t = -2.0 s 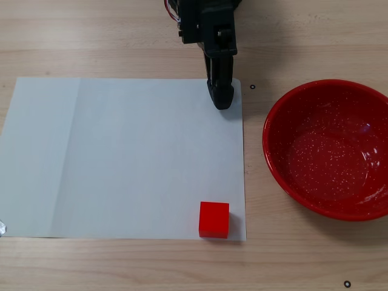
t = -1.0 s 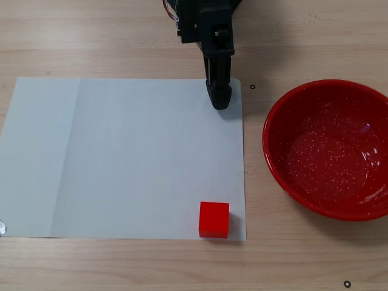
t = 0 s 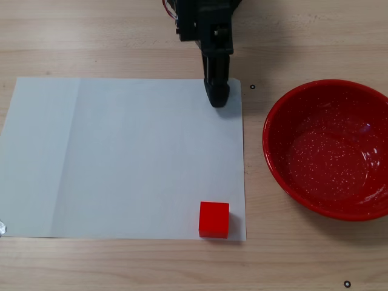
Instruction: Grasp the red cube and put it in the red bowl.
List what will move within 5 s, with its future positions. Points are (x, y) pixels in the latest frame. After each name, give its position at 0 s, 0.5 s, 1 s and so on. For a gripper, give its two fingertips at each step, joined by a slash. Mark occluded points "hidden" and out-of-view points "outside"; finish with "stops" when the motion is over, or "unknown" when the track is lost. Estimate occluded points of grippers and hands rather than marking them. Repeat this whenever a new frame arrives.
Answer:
red cube: (214, 220) (214, 220) (214, 220) (214, 220) (214, 220) (214, 220) (214, 220) (214, 222) (213, 217) (211, 207) (210, 198)
black gripper: (217, 102)/(218, 106) (213, 95)/(214, 99) (209, 89)/(210, 93) (209, 120)/(210, 125) (210, 153)/(211, 161) (211, 178)/(212, 206) (215, 193)/(220, 246) (217, 204)/(226, 267) (215, 203)/(223, 261) (213, 194)/(217, 242) (210, 185)/(212, 223)

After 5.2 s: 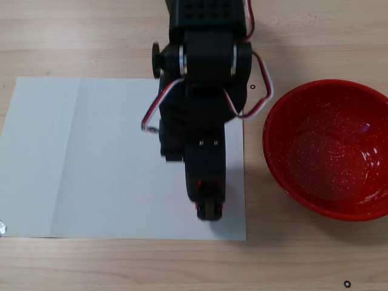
red cube: (209, 194) (226, 166) (272, 144) (339, 126) (343, 179) (339, 170) stops
black gripper: (209, 181)/(210, 215) (224, 153)/(229, 189) (266, 131)/(283, 165) (327, 115)/(359, 143) (324, 116)/(365, 144) (334, 122)/(341, 127) (268, 110)/(272, 115) (232, 109)/(233, 113) (222, 119)/(224, 124) (222, 121)/(224, 125) (214, 110)/(215, 115)

